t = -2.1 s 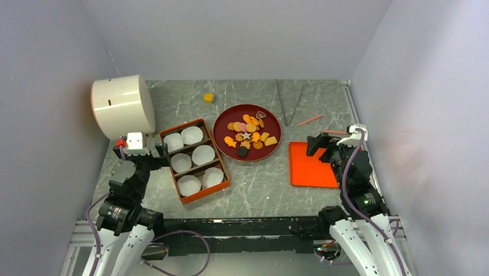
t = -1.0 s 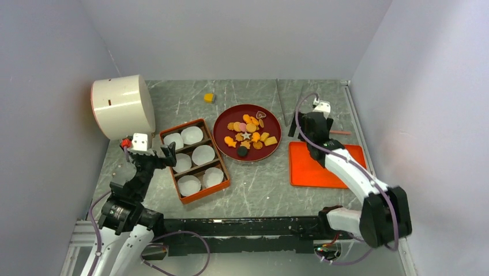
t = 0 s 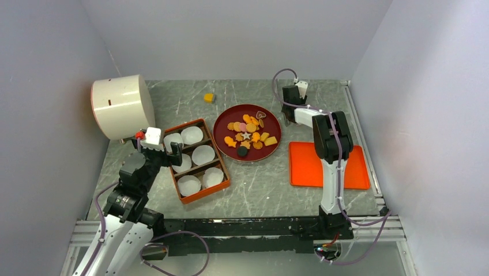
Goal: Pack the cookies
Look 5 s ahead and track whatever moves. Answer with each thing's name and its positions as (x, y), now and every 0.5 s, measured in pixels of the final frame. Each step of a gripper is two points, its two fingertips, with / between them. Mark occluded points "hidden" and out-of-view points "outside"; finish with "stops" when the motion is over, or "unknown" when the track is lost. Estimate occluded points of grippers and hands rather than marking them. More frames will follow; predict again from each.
metal tongs: (289, 103) (289, 102) (287, 97) (278, 95) (261, 97) (240, 101) (237, 98) (236, 98) (234, 99) stops
robot's left gripper: (157, 139)/(181, 143) (159, 138)/(183, 142) (172, 133)/(194, 136) (191, 124)/(207, 127) (212, 118)/(222, 120) (226, 119)/(233, 120) (233, 119)/(240, 117) (238, 112)/(244, 111) (242, 112)/(246, 110) stops
robot's right gripper: (289, 108)/(297, 111) (293, 107)/(293, 107) (295, 102)/(296, 102) (284, 109)/(285, 109) (264, 110)/(264, 111) (243, 116)/(243, 116) (239, 113)/(240, 113) (238, 114)/(238, 114) stops

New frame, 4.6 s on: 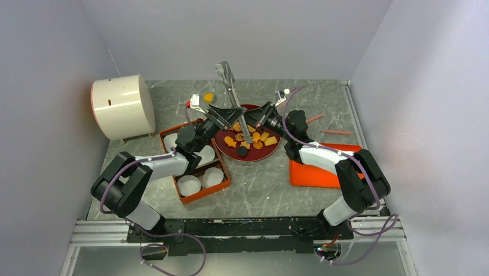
metal tongs: (234, 100) (230, 101) (227, 101) (223, 102) (228, 92) (227, 87) (228, 85) stops
robot's left gripper: (243, 111)/(246, 108) (243, 114)/(245, 110) (242, 113)/(243, 111) (236, 109)/(238, 107) (237, 107)/(244, 103) (235, 107)/(241, 102) (234, 102)/(239, 96) (235, 100)/(240, 95) stops
robot's right gripper: (236, 115)/(237, 115) (238, 117)/(238, 118) (240, 119)/(241, 120) (243, 126)/(245, 127) (242, 129)/(242, 129) (239, 125)/(239, 125) stops

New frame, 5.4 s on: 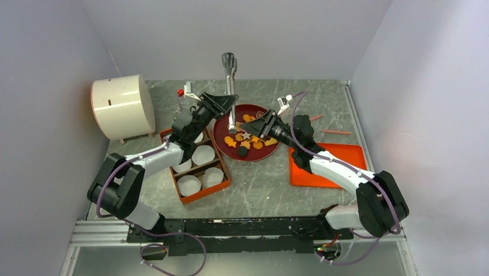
metal tongs: (231, 89) (231, 91) (227, 106) (222, 114) (217, 125) (225, 131) (236, 130) (243, 128) (244, 128) (244, 127) (244, 124)
robot's left gripper: (235, 98)/(237, 96) (231, 99)/(237, 97) (221, 111)/(230, 113) (212, 117)/(222, 124) (209, 125)/(218, 131) (215, 133)/(222, 139) (226, 129)/(234, 136) (229, 132)/(237, 140) stops
robot's right gripper: (240, 126)/(242, 127) (249, 125)/(255, 126) (250, 123)/(261, 123) (255, 121)/(270, 121) (265, 117)/(282, 119) (268, 119)/(286, 121) (280, 119)/(301, 122) (284, 120)/(306, 124) stops

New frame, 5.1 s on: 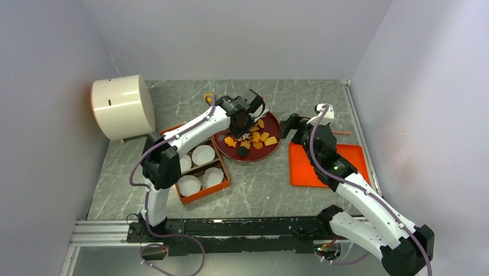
metal tongs: (244, 124) (222, 120) (194, 123) (190, 130) (190, 133) (190, 134) (190, 134) (190, 129) (205, 132) (222, 134) (233, 130)
robot's left gripper: (232, 129)/(237, 135) (215, 124)/(221, 129) (183, 130)/(190, 134) (179, 139)/(186, 143) (178, 143)/(185, 146) (180, 143)/(188, 146) (177, 141)/(189, 147) (179, 136)/(188, 140) (200, 137)/(208, 142) (214, 136)/(223, 142) (220, 131)/(229, 136)
robot's right gripper: (282, 121)/(304, 125) (278, 121)/(300, 123) (272, 120)/(294, 122) (270, 117)/(291, 119) (268, 117)/(290, 118) (268, 117)/(290, 118) (268, 117)/(289, 118) (267, 114)/(289, 115) (280, 116)/(302, 120) (281, 123)/(304, 126) (282, 128)/(305, 129)

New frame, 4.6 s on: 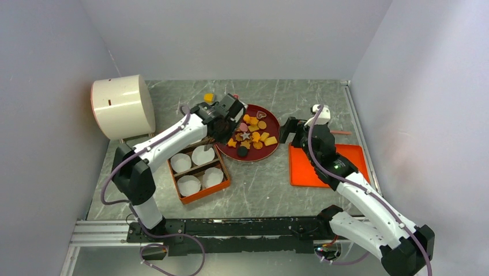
metal tongs: (225, 133) (236, 129) (239, 128) (231, 128) (225, 127) (226, 128) (225, 131) (225, 134) (231, 137) (235, 139) (235, 139)
robot's left gripper: (215, 135)/(223, 141) (222, 131)/(231, 137) (225, 130)/(233, 138) (209, 134)/(216, 140) (211, 129)/(219, 135) (210, 135)/(218, 142) (213, 141)/(221, 146) (214, 147)/(223, 149) (220, 148)/(230, 149) (221, 151)/(231, 153) (224, 152)/(231, 153)
robot's right gripper: (280, 127)/(303, 129) (282, 128)/(305, 129) (282, 127)/(305, 127) (283, 126)/(306, 127) (283, 126)/(306, 127) (284, 126)/(307, 126) (284, 126)/(308, 126) (289, 124)/(312, 125) (289, 129)/(313, 128) stops

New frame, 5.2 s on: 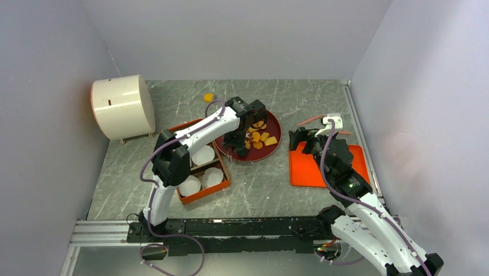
metal tongs: (235, 138) (228, 133) (190, 125) (173, 132) (174, 133) (175, 135) (176, 134) (180, 128) (213, 137) (227, 144) (231, 147)
orange fish-shaped cookie: hidden hidden (188, 136) hidden hidden (172, 143) (173, 143) (173, 143) hidden hidden (173, 143)
robot's left gripper: (226, 149)/(232, 151) (220, 142)/(227, 143) (182, 135)/(189, 135) (165, 145)/(172, 146) (167, 147)/(173, 148) (166, 149)/(175, 149) (167, 146)/(177, 146) (175, 137)/(184, 138) (209, 142)/(217, 146) (220, 150)/(228, 156) (222, 156)/(230, 163)

